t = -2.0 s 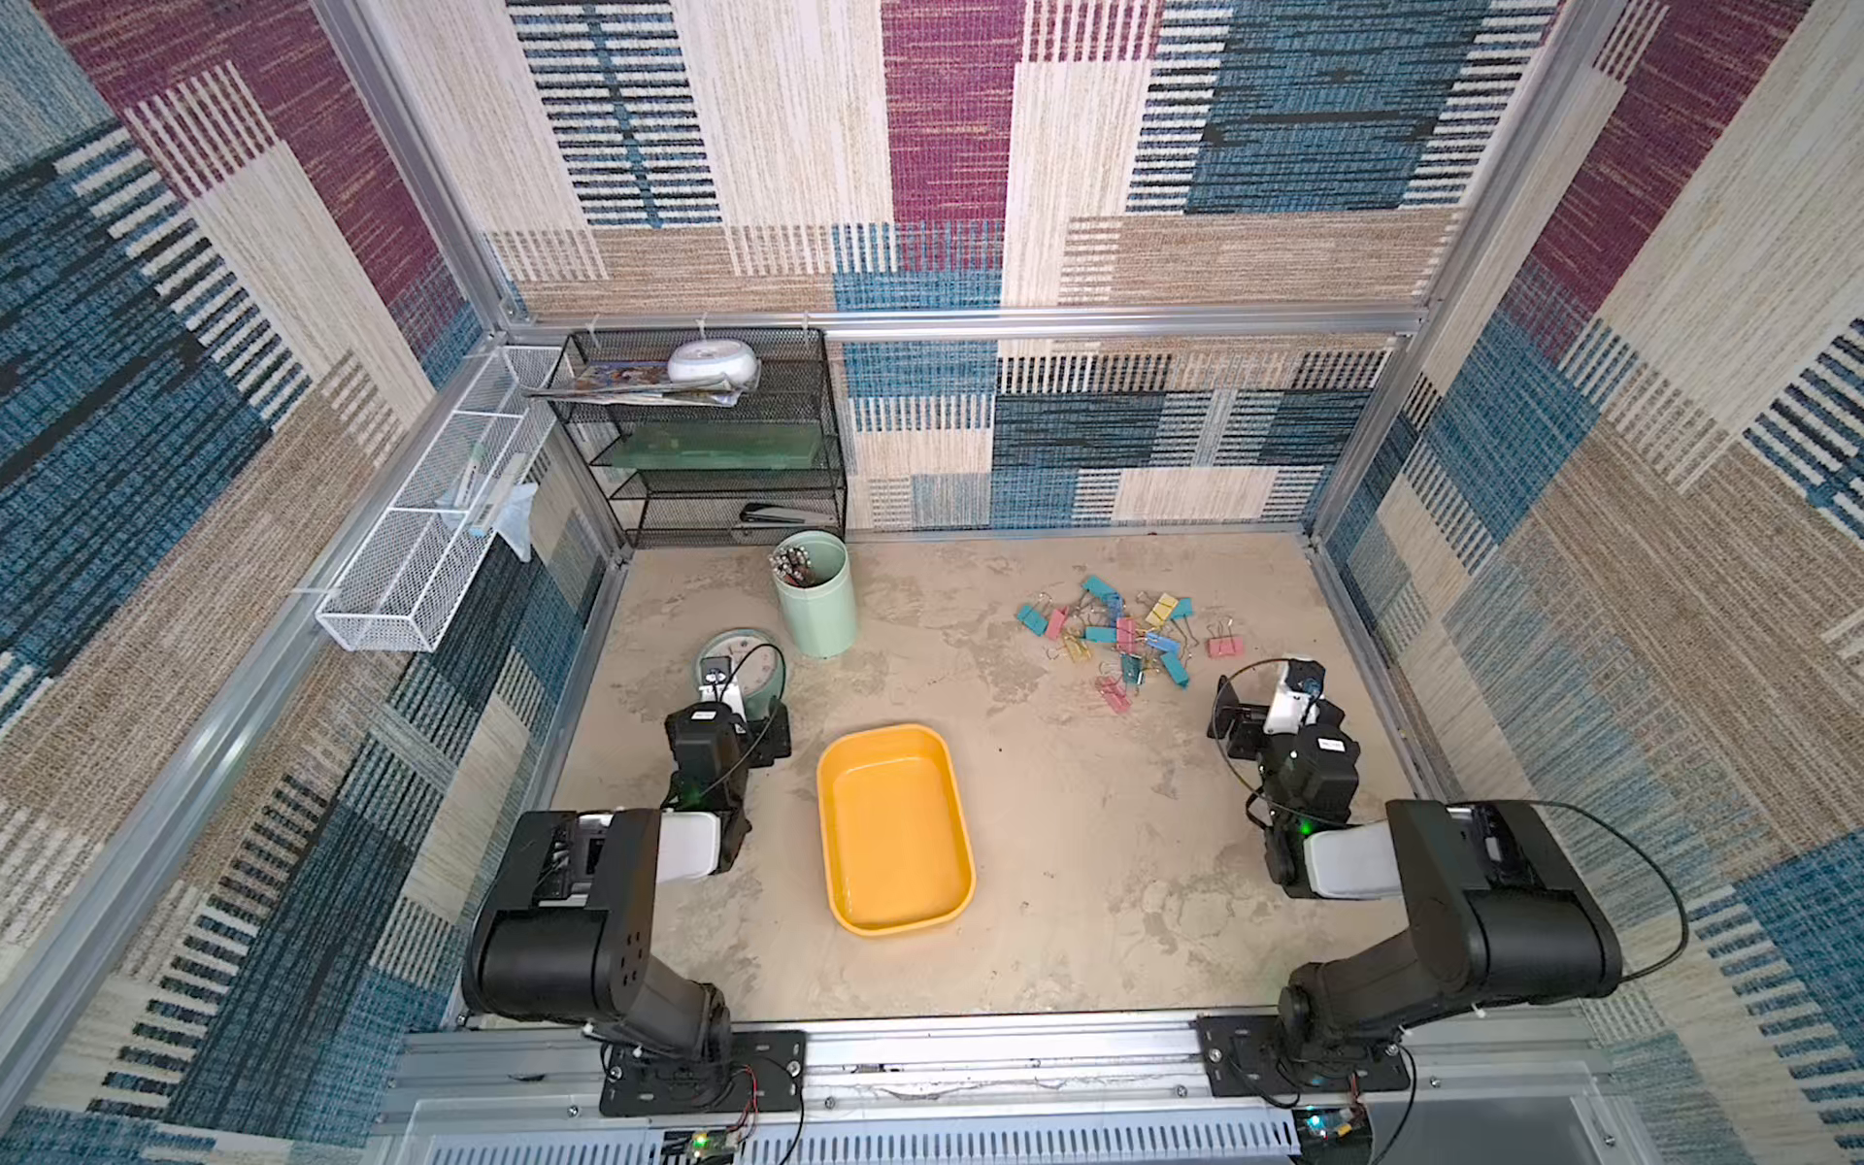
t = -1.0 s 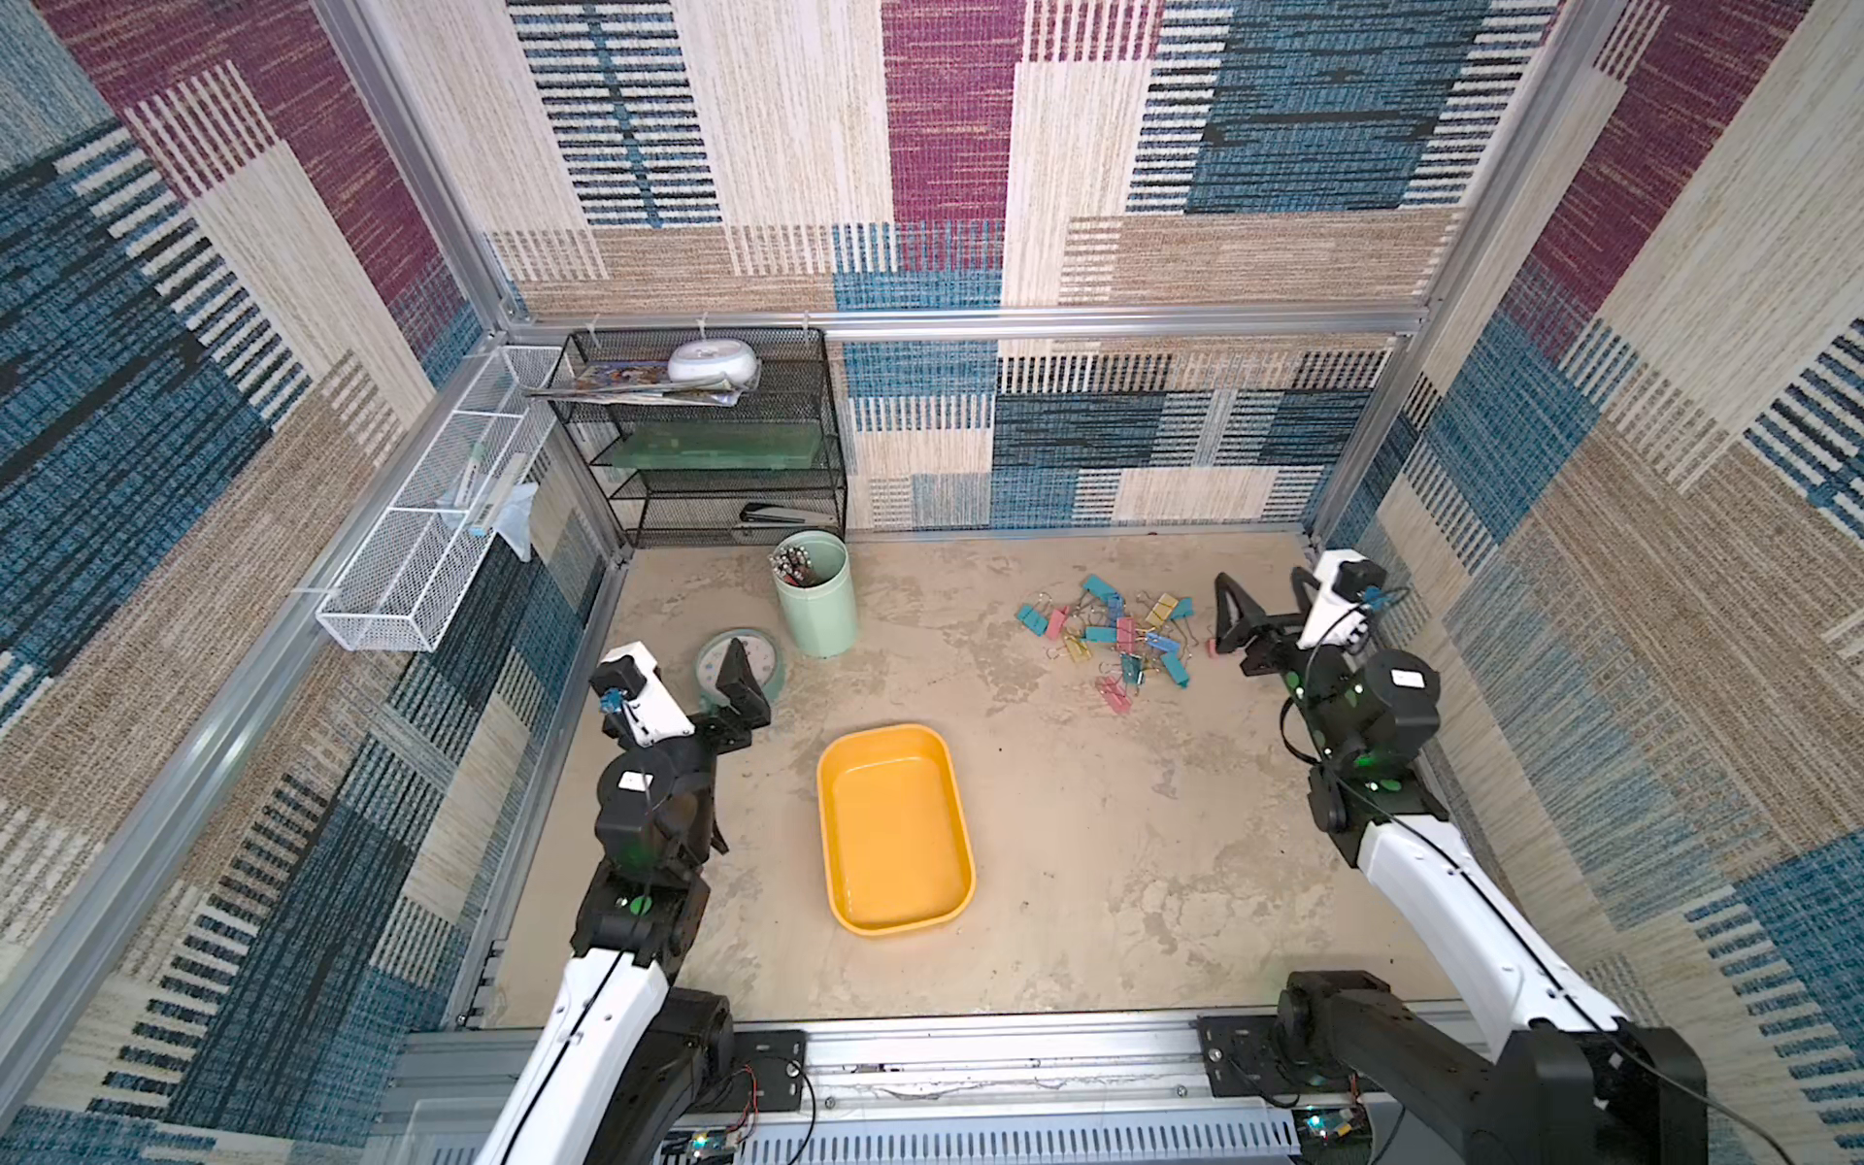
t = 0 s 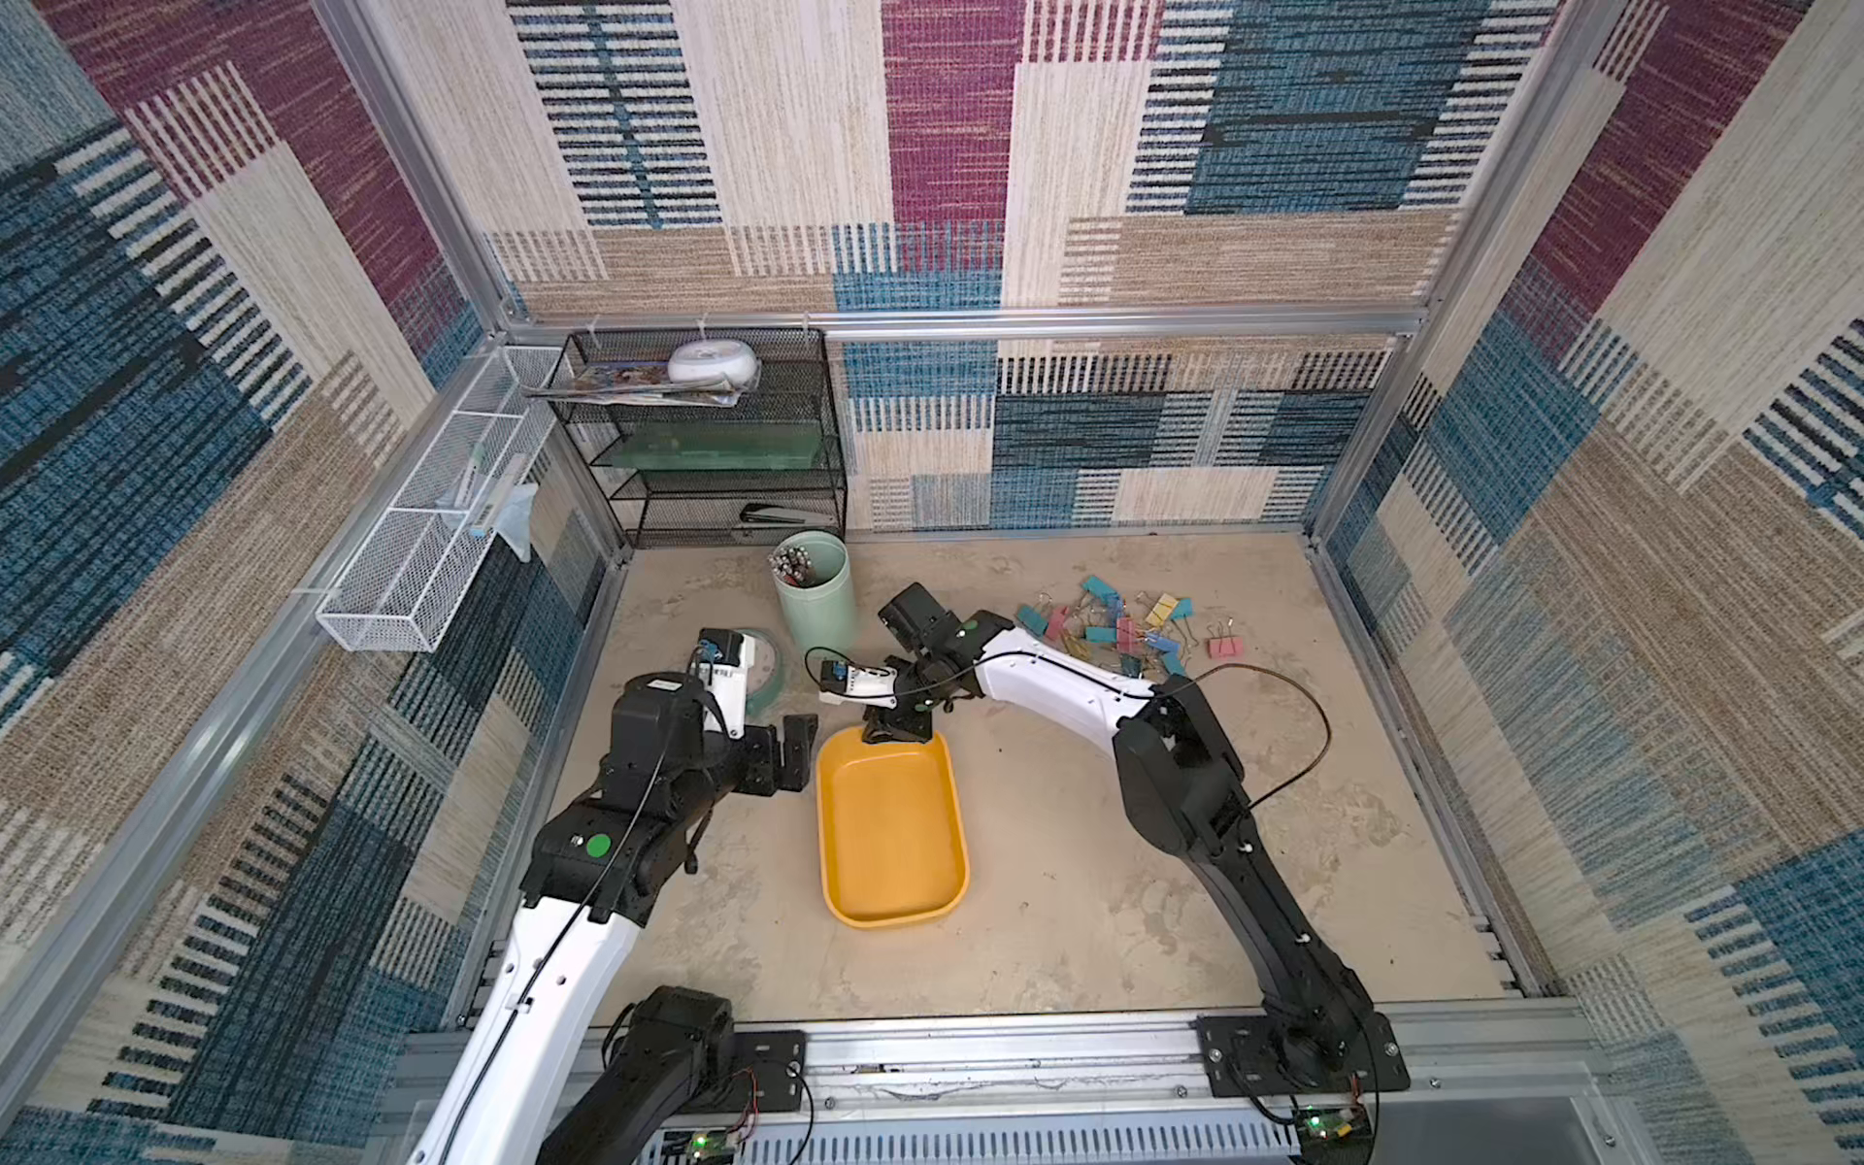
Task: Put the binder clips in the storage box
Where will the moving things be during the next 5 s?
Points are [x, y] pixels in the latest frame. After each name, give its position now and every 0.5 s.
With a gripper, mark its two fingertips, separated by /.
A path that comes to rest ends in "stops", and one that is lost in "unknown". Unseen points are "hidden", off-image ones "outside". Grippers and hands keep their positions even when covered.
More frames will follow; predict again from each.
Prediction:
yellow storage box: [891, 824] [906, 848] [1043, 830] [1043, 862] stops
yellow binder clip: [1075, 647] [1075, 647] [1075, 647] [1075, 647] [1075, 647] hidden hidden hidden [1011, 853] [990, 852] [964, 851]
robot's left gripper: [730, 711]/[814, 720] [738, 713]/[820, 721] [758, 713]/[834, 720] [775, 714]/[848, 722] [778, 714]/[851, 723] [793, 715]/[861, 725] [832, 723]/[894, 745] stops
robot's right gripper: [866, 740]/[867, 720] [935, 754]/[937, 750] [1131, 827]/[1136, 828] [1134, 867]/[1145, 870] [1107, 719]/[1151, 722] [1054, 633]/[1084, 624] [1070, 620]/[1072, 619] [1085, 641]/[1087, 640] [1044, 818]/[1045, 819] [1002, 824]/[1003, 825] [979, 834]/[981, 834]

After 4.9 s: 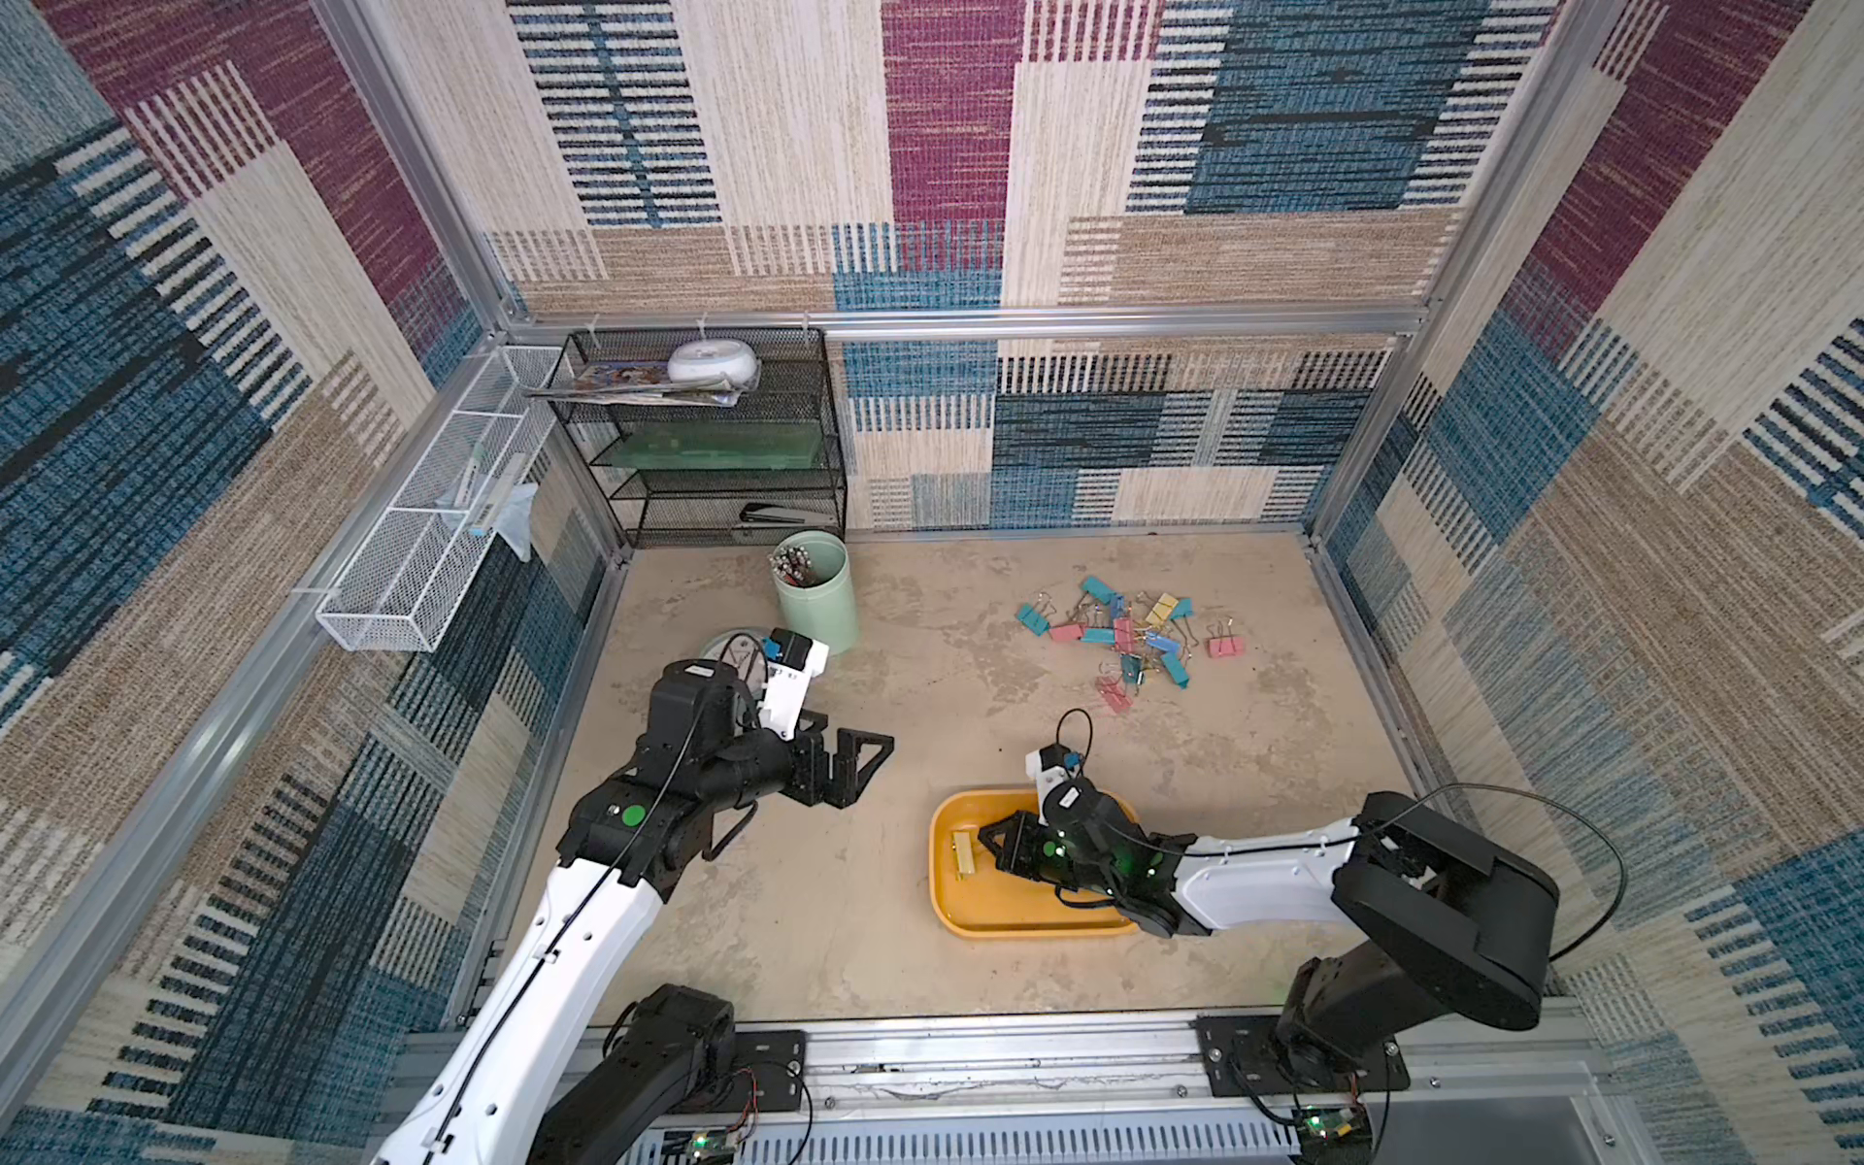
teal binder clip: [1031, 617] [1031, 617] [1031, 617] [1031, 617] [1040, 620] [1031, 711] [1023, 801] [1011, 877] [985, 895] [970, 906] [970, 906]
robot's left gripper: [827, 721]/[891, 744] [825, 721]/[890, 744] [837, 725]/[899, 752] [842, 727]/[903, 756] [843, 728]/[904, 757] [843, 727]/[904, 757] [861, 736]/[913, 781] stops
robot's right gripper: [983, 832]/[985, 833] [979, 831]/[996, 835] [1065, 666]/[1091, 671] [1043, 569]/[1065, 572] [1041, 601]/[1042, 601] [1058, 577]/[1059, 577] [1067, 728]/[1069, 728] [1004, 851]/[1006, 851] [975, 869]/[976, 870] [978, 854]/[998, 859] [1103, 660]/[1133, 667]

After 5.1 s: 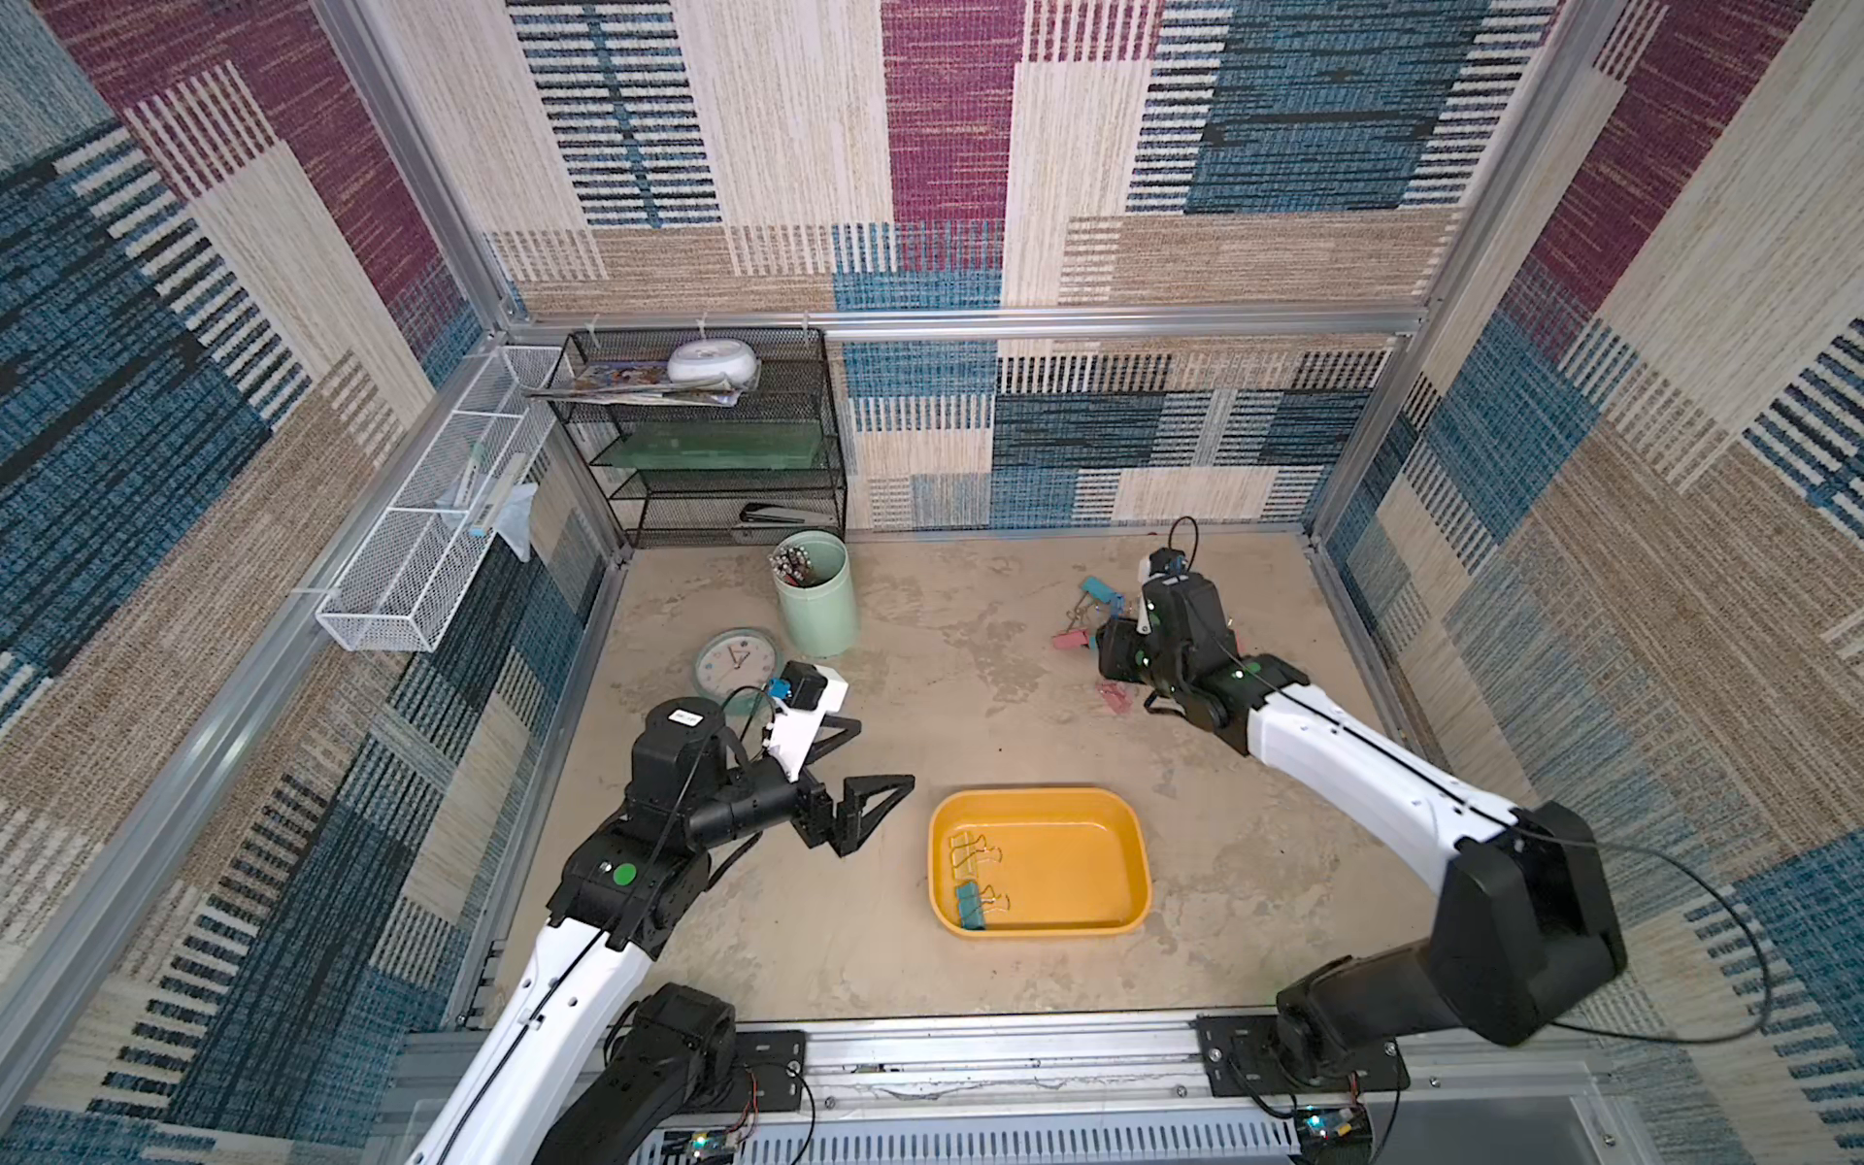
pink binder clip: [1069, 638] [1069, 638] [1069, 649] [1065, 659] [1063, 664] [1070, 664] [1067, 671] [1063, 679] [1058, 686] [1054, 693] [982, 827]
robot's right gripper: [1098, 634]/[1127, 638] [1057, 611]/[1084, 611] [1062, 642]/[1086, 642] [1063, 642]/[1065, 642] [1048, 619]/[1065, 620] [1058, 633]/[1068, 633] [1060, 627]/[1068, 627] [1049, 666]/[1092, 664] [1050, 670]/[1075, 668] [1042, 703]/[1074, 699] [968, 859]/[994, 844]

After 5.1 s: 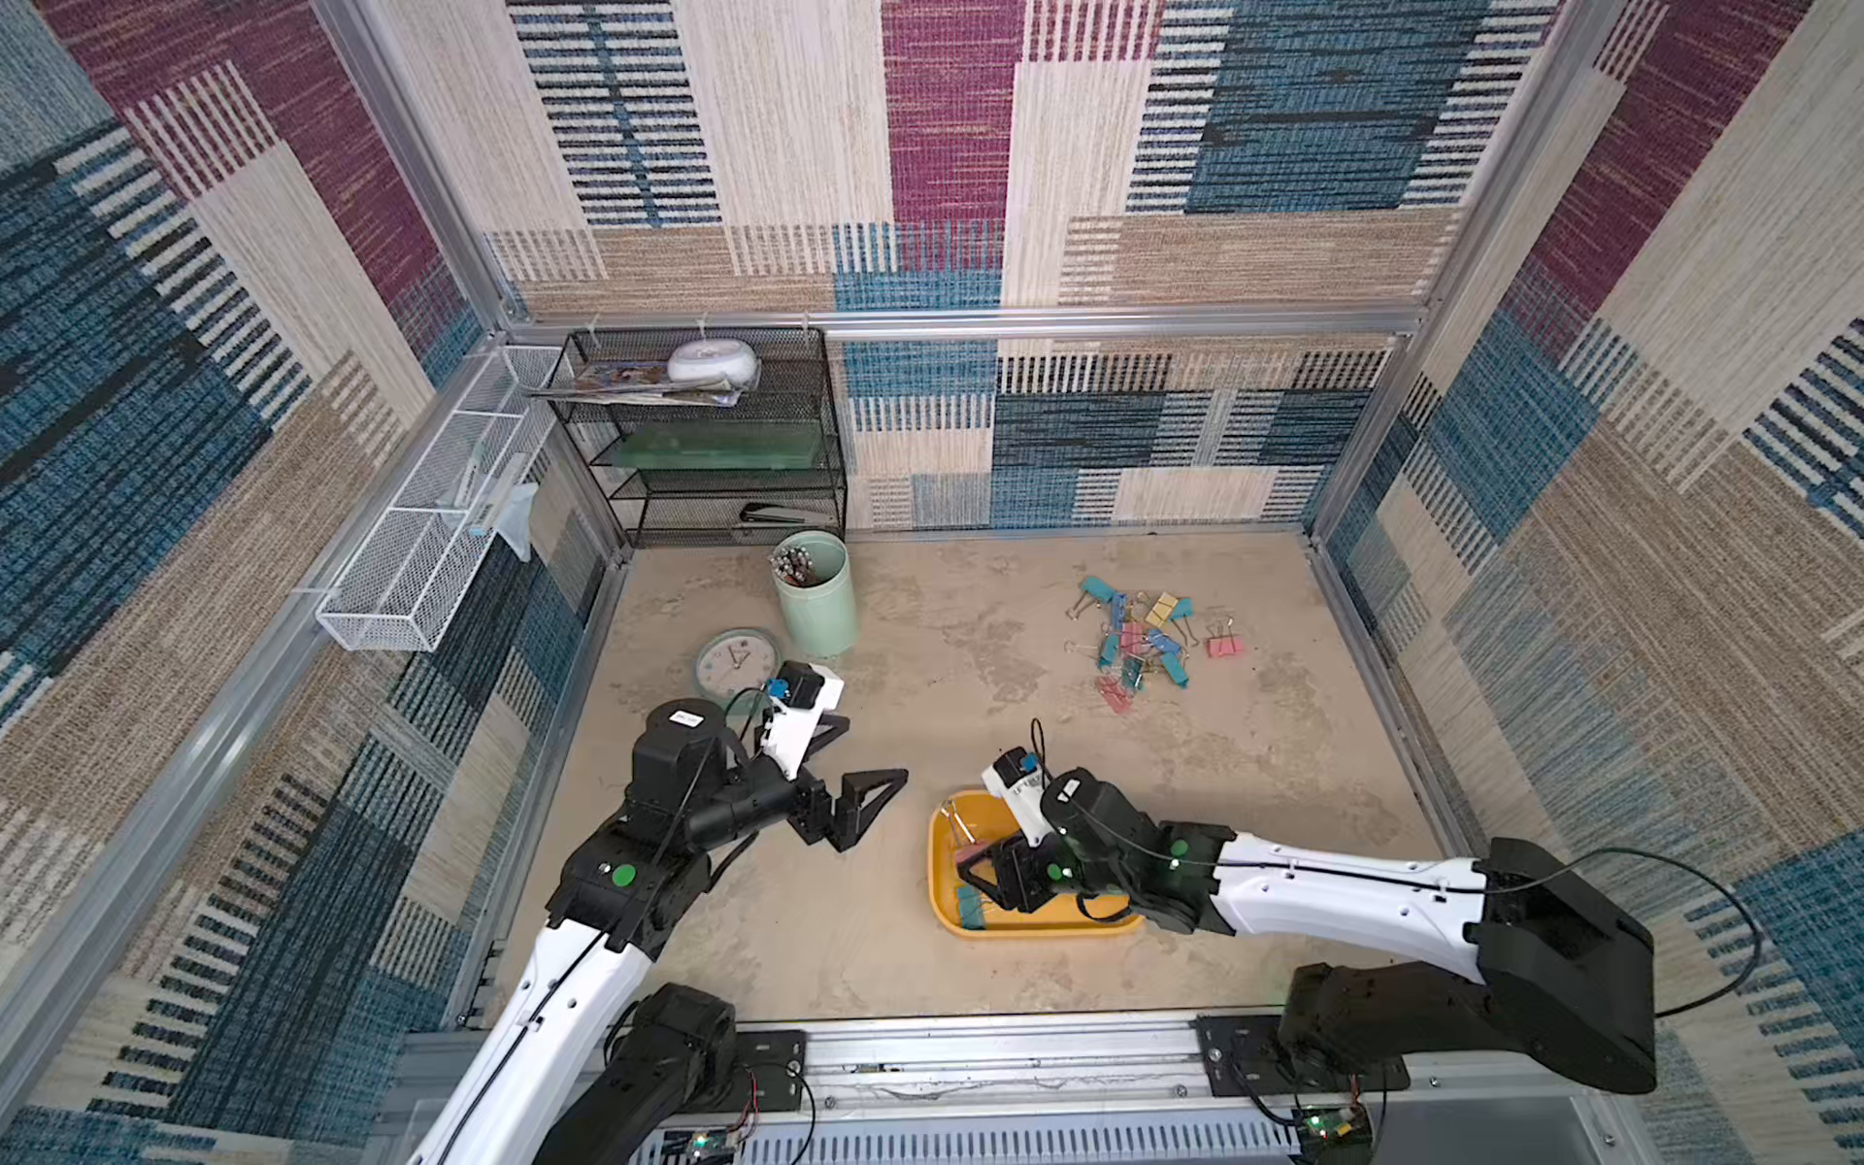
pink binder clip: [1110, 693] [1110, 693] hidden [1110, 693] [1111, 691] [1091, 699] [1016, 853] stops
robot's right gripper: [962, 871]/[988, 856] [955, 880]/[991, 858] [1067, 665]/[1118, 670] [1110, 669]/[1136, 670] [1124, 671]/[1126, 671] [1110, 678]/[1112, 678] [1042, 831]/[1044, 831] [1014, 829]/[1027, 828] [1045, 733]/[1084, 736] [1129, 619]/[1162, 624] [1131, 622]/[1138, 623]

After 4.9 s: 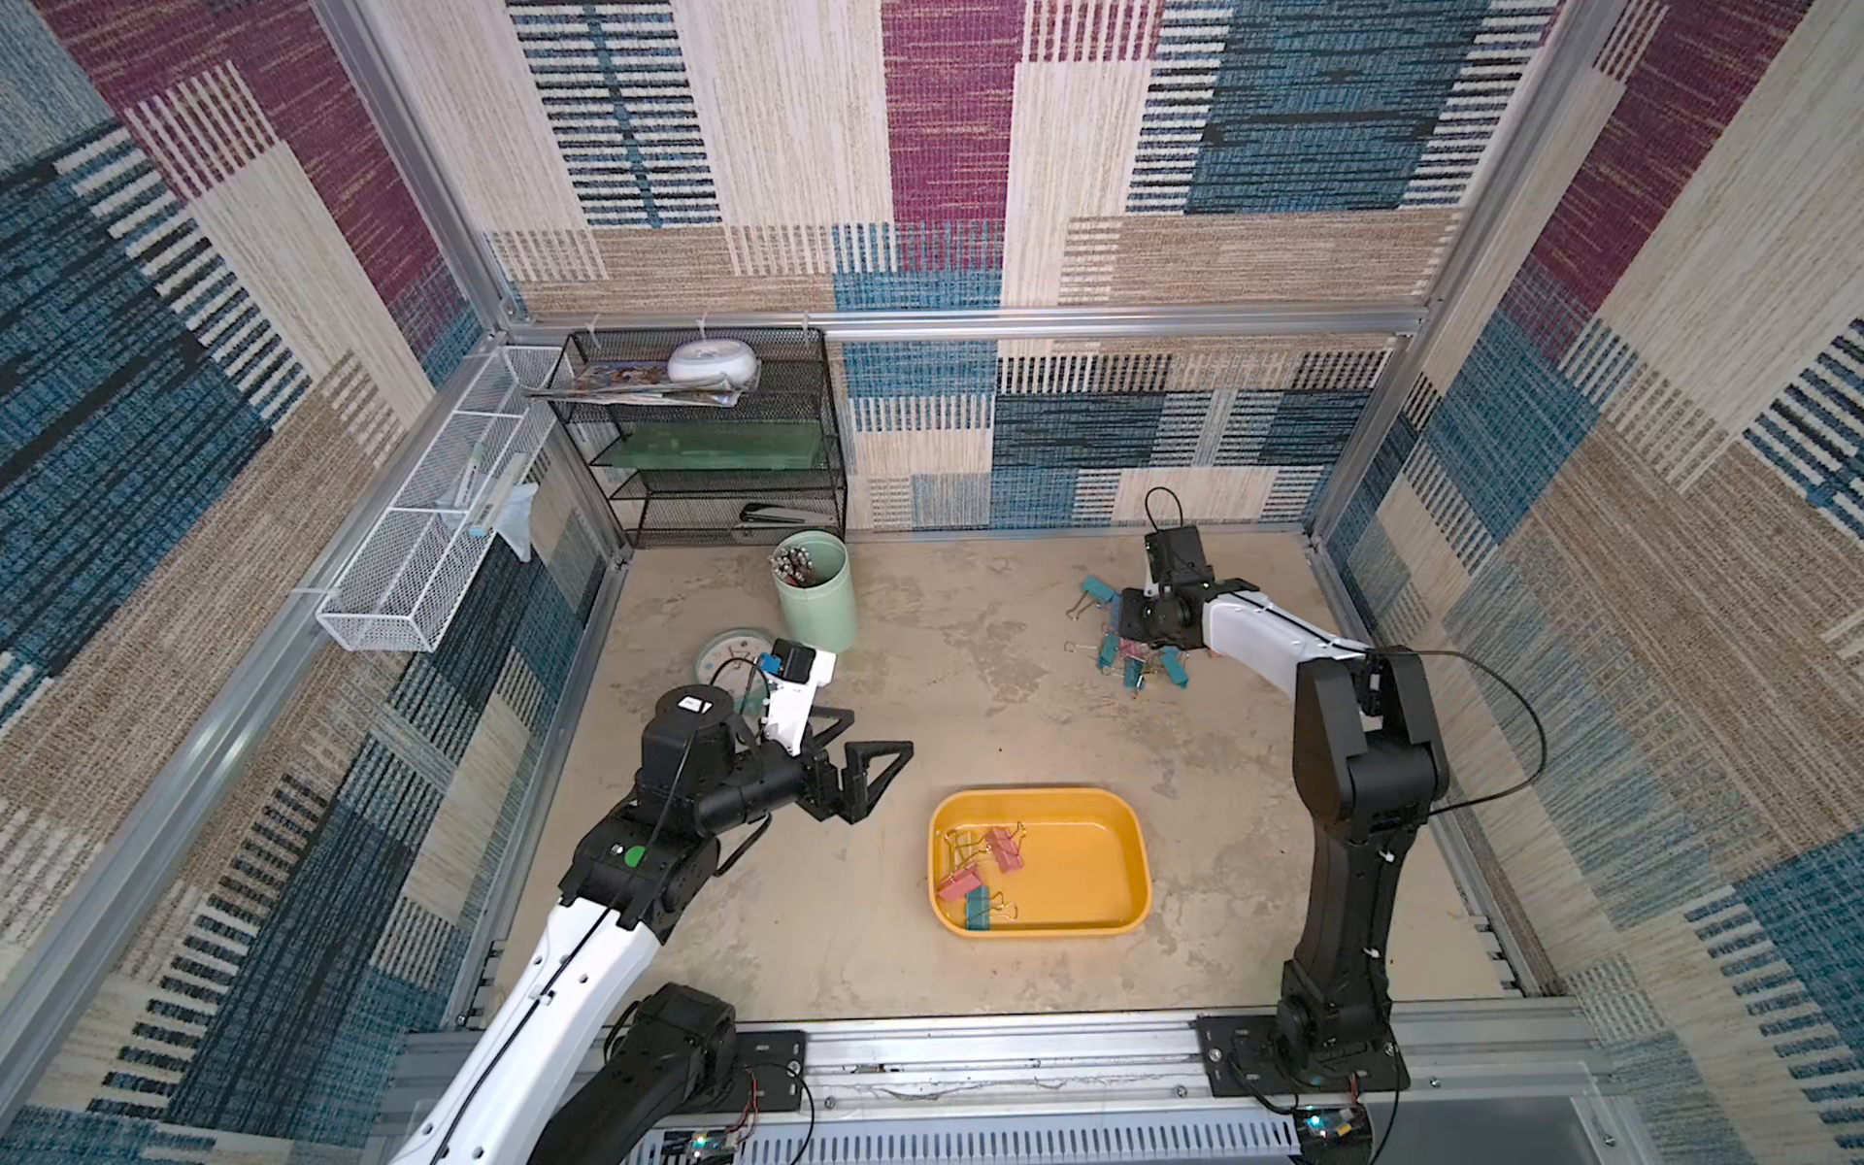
pink binder clip: [1133, 649] [1130, 637] [1119, 625] [1103, 629] [1086, 634] [1050, 778] [1020, 902] stops
robot's left gripper: [853, 716]/[910, 749] [862, 718]/[914, 763] [862, 718]/[914, 764] [861, 719]/[913, 766] [861, 719]/[914, 766] [869, 724]/[917, 779] [867, 724]/[916, 780] [857, 712]/[908, 741] [1055, 697]/[1097, 718] [1120, 680]/[1148, 702] [1118, 677]/[1132, 685]
robot's right gripper: [1131, 620]/[1143, 622] [1133, 635]/[1138, 636] [1138, 595]/[1140, 595] [1094, 666]/[1096, 666] [1095, 613]/[1097, 614] [1048, 807]/[1050, 807] [1025, 907]/[1027, 907] [1038, 781]/[1074, 778] [1152, 655]/[1201, 675] [1180, 667]/[1238, 689] [1179, 668]/[1235, 690]

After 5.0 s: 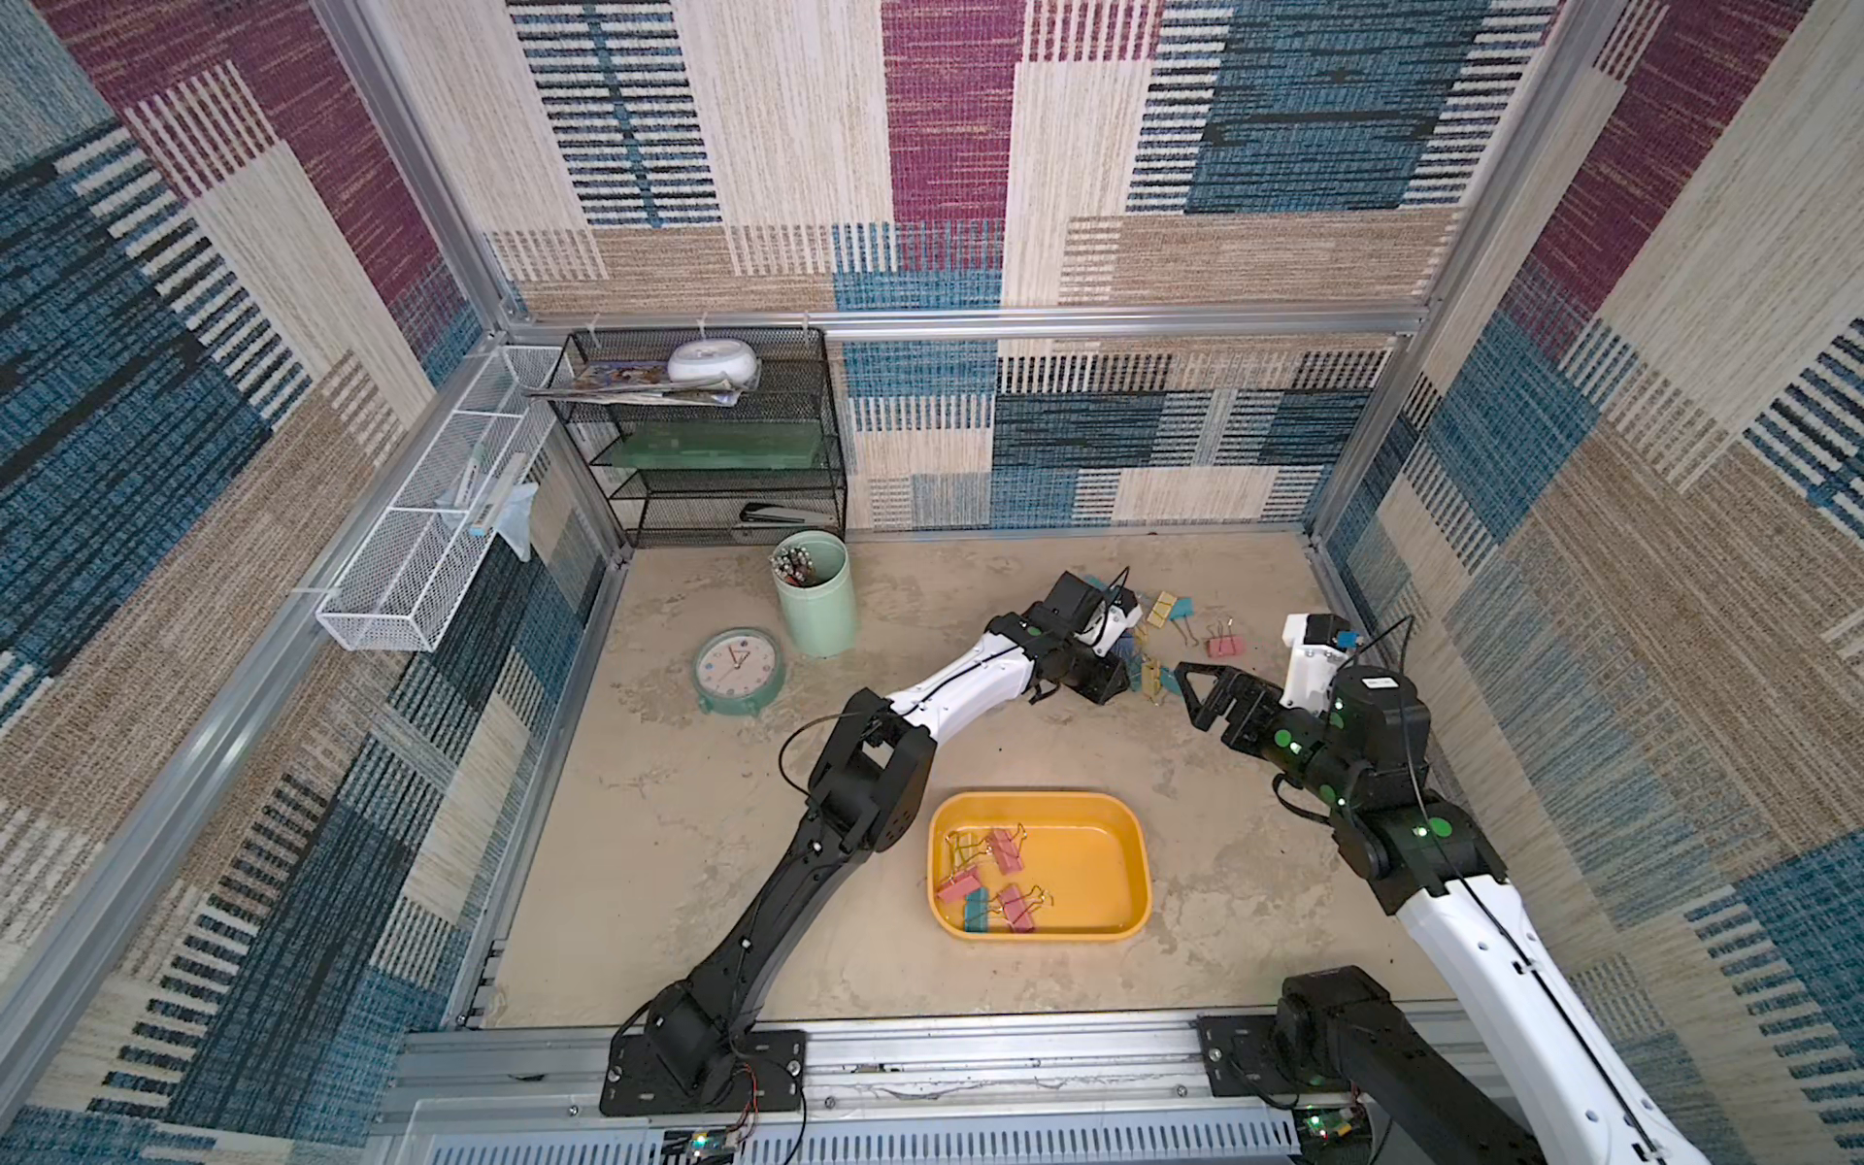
yellow binder clip: [1150, 676] [1145, 673] [1150, 685] [1089, 722] hidden hidden [1011, 888] stops
robot's left gripper: [1117, 677]/[1132, 686] [1127, 679]/[1129, 680] [1148, 666]/[1151, 667] [1042, 743]/[1045, 744] [975, 868]/[978, 870] [998, 857]/[1001, 860] [991, 803]/[1032, 841] [778, 688]/[860, 701] [810, 704]/[872, 699] [816, 700]/[874, 696] [827, 701]/[883, 706]
robot's right gripper: [1179, 668]/[1235, 690] [1179, 664]/[1236, 686] [1195, 661]/[1251, 692] [1191, 675]/[1236, 707] [1154, 683]/[1193, 707] [1154, 683]/[1194, 708] [1149, 674]/[1191, 699] [1104, 634]/[1144, 649] [1092, 654]/[1125, 662] [1116, 673]/[1131, 675] [1147, 698]/[1150, 699]

